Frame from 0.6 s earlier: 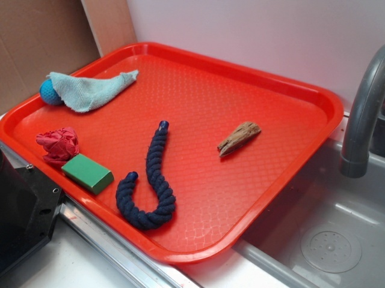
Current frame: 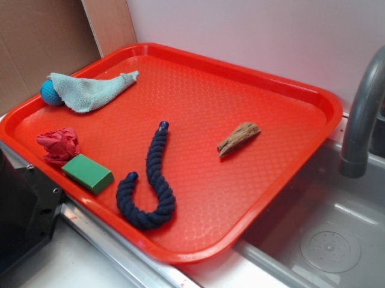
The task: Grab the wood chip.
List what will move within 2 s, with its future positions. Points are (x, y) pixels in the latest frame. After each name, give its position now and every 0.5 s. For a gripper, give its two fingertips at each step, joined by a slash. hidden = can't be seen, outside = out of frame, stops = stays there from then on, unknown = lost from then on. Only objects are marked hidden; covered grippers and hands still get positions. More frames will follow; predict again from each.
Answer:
robot's right gripper: (37, 4)/(74, 13) (174, 82)/(221, 90) (181, 90)/(226, 102) (208, 136)/(248, 155) (221, 143)/(257, 160)

